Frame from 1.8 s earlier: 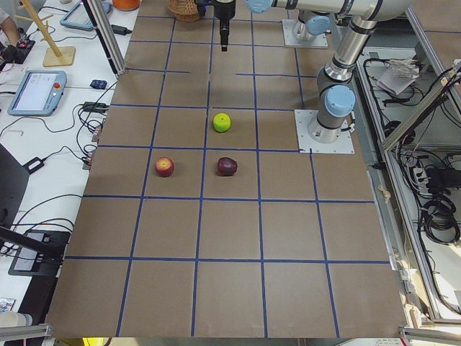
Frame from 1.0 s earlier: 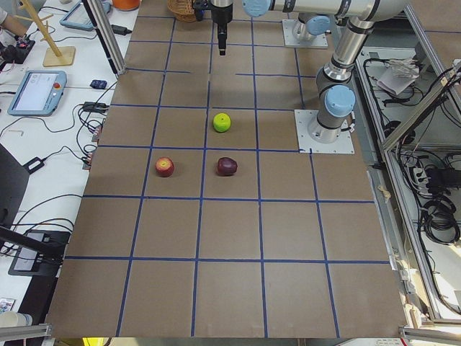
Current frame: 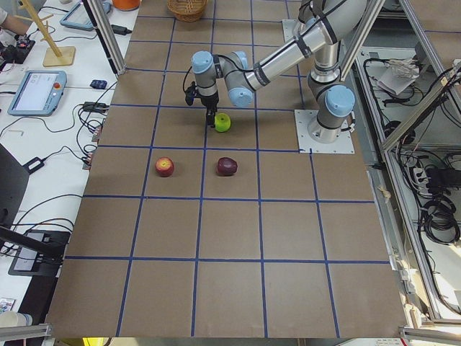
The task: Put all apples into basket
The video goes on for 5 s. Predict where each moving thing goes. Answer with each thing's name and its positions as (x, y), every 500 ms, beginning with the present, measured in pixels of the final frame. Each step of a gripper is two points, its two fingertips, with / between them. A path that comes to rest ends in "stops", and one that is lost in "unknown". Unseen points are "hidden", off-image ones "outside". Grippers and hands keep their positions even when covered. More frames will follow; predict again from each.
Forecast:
green apple: (222, 123) (223, 124) (222, 121) (220, 117) (213, 94) (207, 73) (208, 70) stops
robot's left gripper: (213, 127)/(215, 112) (220, 134)/(220, 120) (221, 131)/(220, 116) (223, 129)/(222, 117) (209, 102)/(204, 91) (210, 76)/(201, 67) (210, 75)/(201, 65) (204, 77)/(197, 65) (203, 104)/(204, 89) (207, 147)/(210, 129) (223, 169)/(226, 151)
robot's right gripper: outside outside outside outside outside outside outside (223, 4)/outside (215, 31)/(217, 22) (213, 57)/(215, 48) (210, 69)/(212, 59)

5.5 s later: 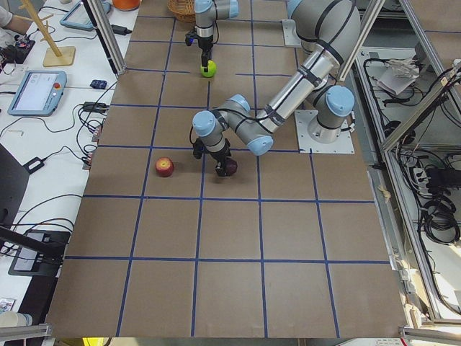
green apple: (208, 68) (208, 67) hidden hidden hidden hidden hidden (192, 1) hidden hidden hidden
dark purple-red apple: (227, 167) (225, 161) (221, 131) (217, 96) (214, 71) (213, 69) stops
red-yellow apple: (164, 167) (164, 167) (164, 167) (164, 167) (164, 167) (164, 167) (164, 167) (164, 167) (165, 168) (165, 168) (172, 154)
robot's left gripper: (228, 175)/(230, 158) (224, 165)/(225, 152) (216, 127)/(214, 115) (217, 87)/(211, 78) (217, 73)/(210, 63) (207, 71)/(199, 58) (186, 98)/(183, 83) (170, 148)/(174, 131) (166, 172)/(173, 155) (163, 177)/(170, 159) (164, 175)/(169, 160)
robot's right gripper: (206, 74)/(208, 65) (204, 72)/(206, 63) (190, 44)/(194, 35) outside outside outside outside (190, 0)/outside (197, 32)/(192, 23) (214, 56)/(209, 47) (216, 67)/(211, 57)

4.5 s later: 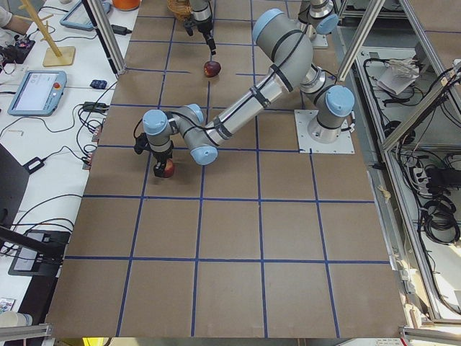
red-yellow apple: (165, 168) (173, 153) (181, 138) (189, 120) (202, 87) (210, 68) (214, 67) (217, 67) stops
robot's left gripper: (164, 177)/(170, 160) (164, 174)/(169, 159) (176, 148)/(179, 134) (195, 125)/(194, 111) (203, 92)/(199, 81) (217, 73)/(212, 64) (214, 71)/(207, 59) (208, 65)/(201, 52) (217, 55)/(215, 41) (225, 54)/(224, 39) (225, 57)/(223, 43)
robot's right gripper: (215, 57)/(210, 48) (216, 68)/(211, 59) (216, 75)/(211, 66) (208, 67)/(204, 59) (195, 22)/(194, 14) outside (193, 4)/outside (193, 6)/outside (190, 1)/outside (193, 1)/outside (199, 30)/(200, 21)

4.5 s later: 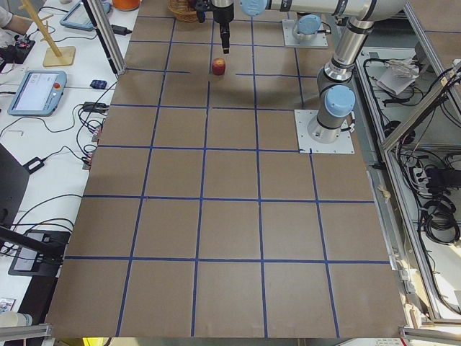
red-yellow apple: (218, 66) (218, 66) (218, 66) (218, 66) (218, 66) (215, 59) (212, 50) (197, 14) hidden hidden (187, 6)
robot's right gripper: (194, 3)/outside (200, 33)/(201, 24) (208, 58)/(209, 48) (215, 66)/(216, 57) (218, 71)/(218, 62) (218, 74)/(218, 67) (208, 49)/(210, 41) (198, 17)/(201, 9) (192, 6)/outside (189, 6)/outside (188, 9)/(190, 1)

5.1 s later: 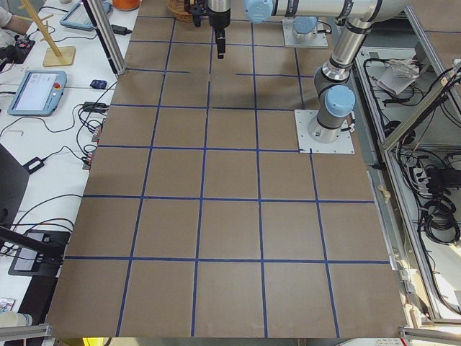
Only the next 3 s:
robot's right gripper: (188, 9)/(189, 1) (189, 5)/outside outside outside outside stops

